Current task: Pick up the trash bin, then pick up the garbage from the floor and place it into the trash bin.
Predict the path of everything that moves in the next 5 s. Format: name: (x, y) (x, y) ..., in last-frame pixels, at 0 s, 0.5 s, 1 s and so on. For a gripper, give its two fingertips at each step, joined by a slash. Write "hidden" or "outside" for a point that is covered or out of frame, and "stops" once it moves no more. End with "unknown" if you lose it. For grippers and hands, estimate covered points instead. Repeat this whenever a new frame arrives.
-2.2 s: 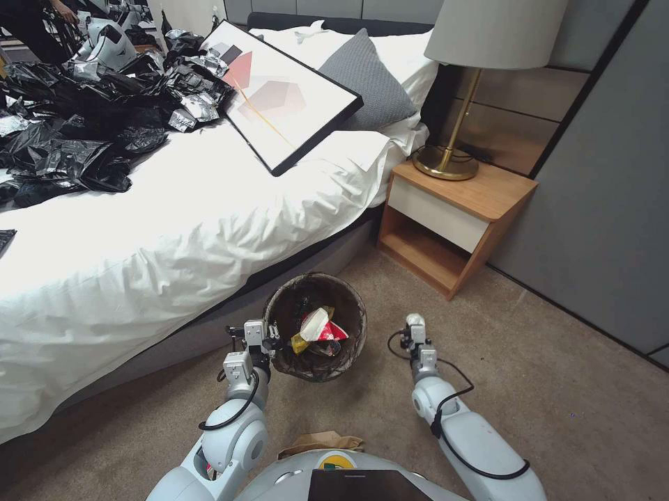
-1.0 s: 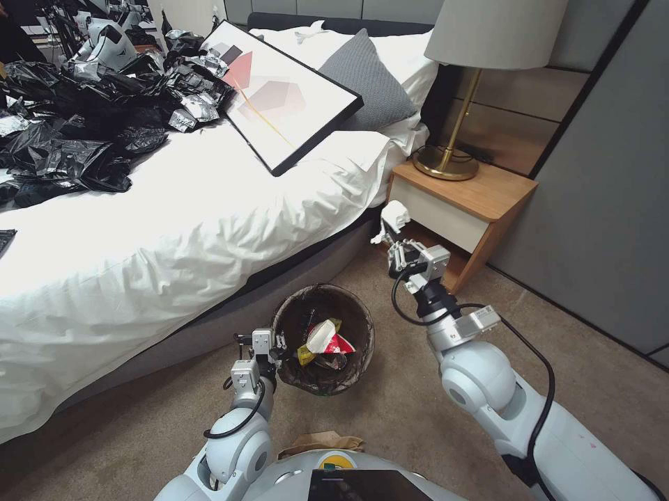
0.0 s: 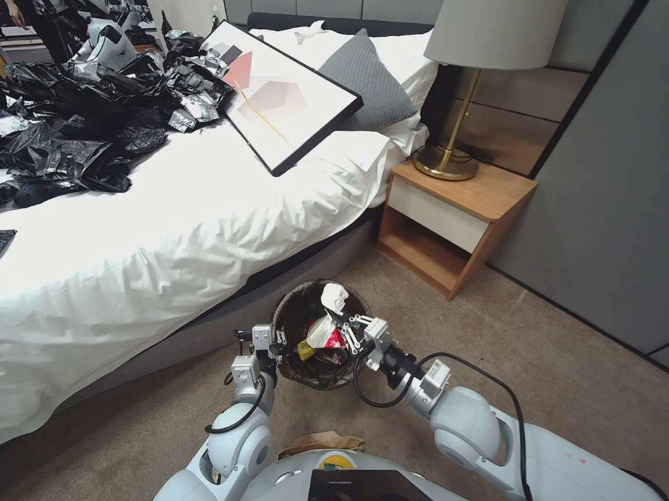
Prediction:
crumpled white tissue: (333, 300) (322, 315) (310, 339) (307, 349) (309, 349) (306, 349) (304, 351) (305, 358) stops
brown paper bag: (320, 448) (320, 448) (320, 448) (320, 448) (320, 448) (320, 448) (320, 448) (320, 448) (320, 448) (329, 448) (343, 449)
robot's right gripper: (330, 304)/(330, 304) (320, 316)/(318, 319) (329, 311)/(310, 330) (338, 306)/(307, 336) (352, 270)/(316, 296) (420, 235)/(377, 246) (457, 259)/(411, 268) (452, 279)/(407, 285) (455, 276)/(409, 281) stops

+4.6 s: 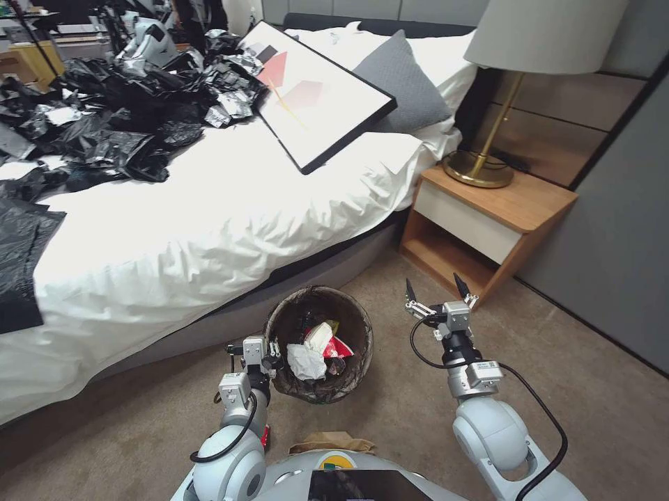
dark round trash bin: (319, 344) (317, 344) (317, 344) (317, 343) (316, 343) (315, 342) (313, 340) (310, 339) (309, 339) (307, 338) (303, 337)
crumpled white tissue: (305, 362) (304, 362) (304, 362) (304, 361) (303, 361) (302, 360) (300, 358) (297, 357) (296, 357) (294, 356) (291, 355)
brown paper bag: (331, 448) (346, 450) (355, 452) (365, 454) (377, 456) (384, 457) (383, 453) (381, 437) (379, 418) (377, 411) (377, 411)
crushed red and white paper cup: (249, 441) (262, 434) (271, 430) (280, 426) (295, 420) (302, 416) (303, 412) (303, 397) (302, 383) hidden hidden
robot's left gripper: (276, 328)/(277, 328) (275, 328)/(276, 328) (275, 327)/(276, 327) (275, 328)/(276, 327) (276, 328)/(277, 328) (274, 327)/(275, 326) (271, 325)/(272, 325) (269, 324)/(270, 324) (268, 324)/(269, 324) (267, 324)/(268, 324) (262, 324)/(263, 324)

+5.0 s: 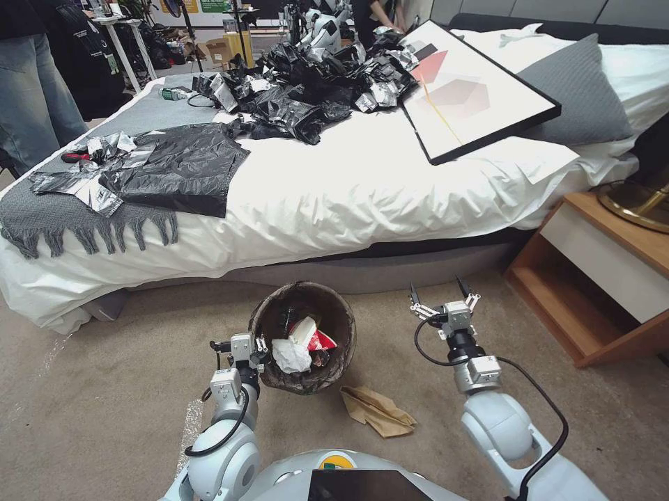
brown paper bag: (377, 411) (377, 411) (377, 411) (377, 411) (377, 411) (377, 411) (377, 411) (377, 411) (377, 409) (375, 406) (377, 393)
robot's right gripper: (455, 275)/(411, 282) (441, 284)/(405, 298) (419, 303)/(391, 325) (404, 339)/(384, 367) (395, 361)/(375, 392) (389, 374)/(369, 405) (386, 381)/(367, 411) (388, 385)/(370, 415) (386, 388)/(368, 417) (377, 397)/(370, 407) (373, 400)/(373, 400)

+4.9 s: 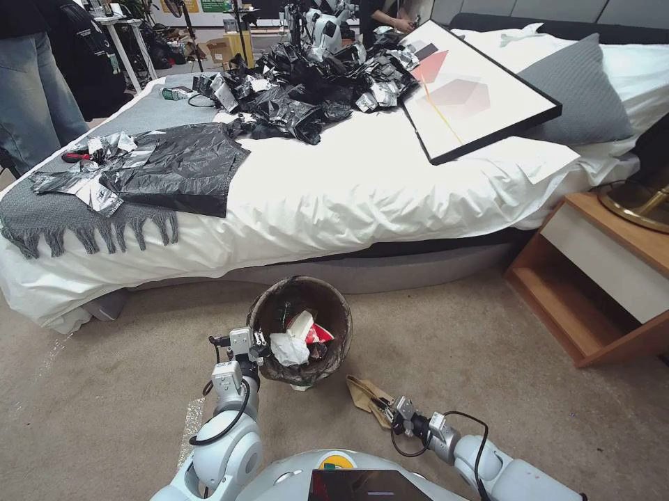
crumpled white tissue: (290, 349) (290, 351) (291, 354) (293, 357) (296, 359) (297, 360) (297, 359) (298, 357) (297, 356) stops
brown paper bag: (374, 403) (388, 354) (403, 305) (414, 254) (381, 224) (336, 257) (309, 304) (306, 328) (308, 350) stops
robot's left gripper: (259, 319)/(260, 318) (260, 319)/(261, 319) (260, 320)/(261, 320) (262, 324)/(263, 324) (267, 329)/(268, 329) stops
robot's right gripper: (373, 401)/(373, 401) (374, 397)/(374, 397) (395, 351)/(395, 351) (415, 280)/(415, 280) (396, 223)/(395, 223) (343, 261)/(343, 261) (320, 294)/(319, 294) (307, 325)/(307, 325) (312, 317)/(302, 329) (325, 307)/(299, 336) (339, 277)/(306, 307)

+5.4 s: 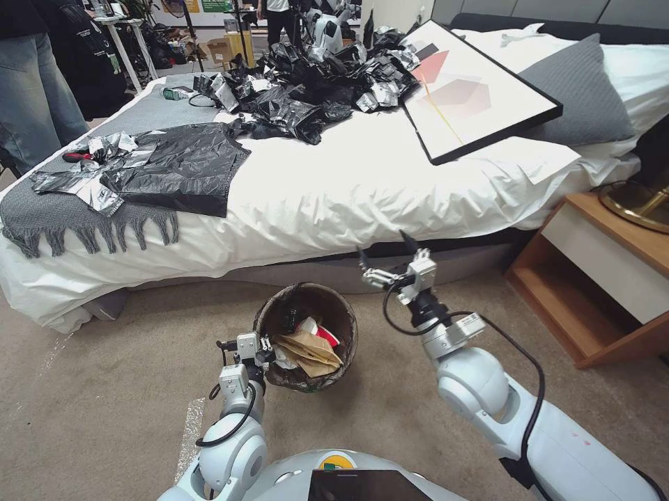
crushed red and white paper cup: hidden hidden hidden hidden (333, 371) (357, 374) (379, 378) (385, 380) stops
robot's right gripper: (399, 232)/(358, 248) (441, 256)/(398, 265) (440, 273)/(398, 281) (435, 276)/(394, 285) (435, 275)/(393, 284) (435, 275)/(394, 283) (434, 274)/(393, 282) (436, 274)/(395, 282) (432, 274)/(393, 284) (415, 304)/(386, 321) (403, 324)/(379, 345)

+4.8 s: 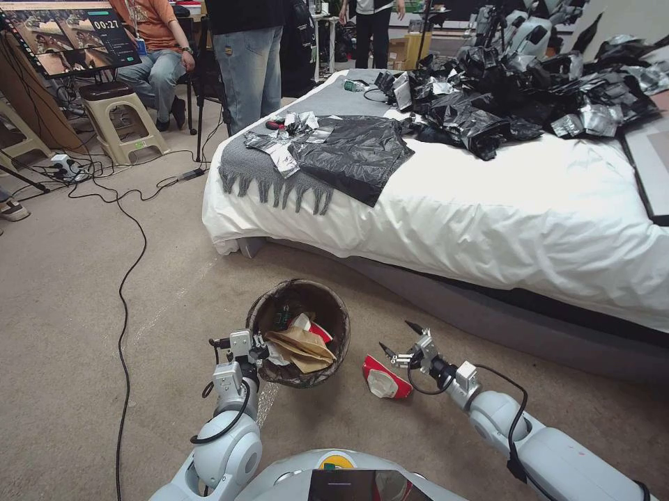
crushed red and white paper cup: (386, 380) (386, 380) (385, 380) (383, 379) (380, 377) (378, 375) (379, 363) (384, 347) (403, 272) (374, 234) (331, 262)
robot's right gripper: (407, 317)/(382, 338) (395, 336)/(373, 359) (389, 349)/(368, 372) (386, 357)/(366, 379) (380, 362)/(360, 384) (371, 363)/(363, 372) (368, 363)/(368, 363) (374, 340)/(374, 340) (399, 265)/(399, 265) (387, 216)/(387, 216) (334, 248)/(334, 248)

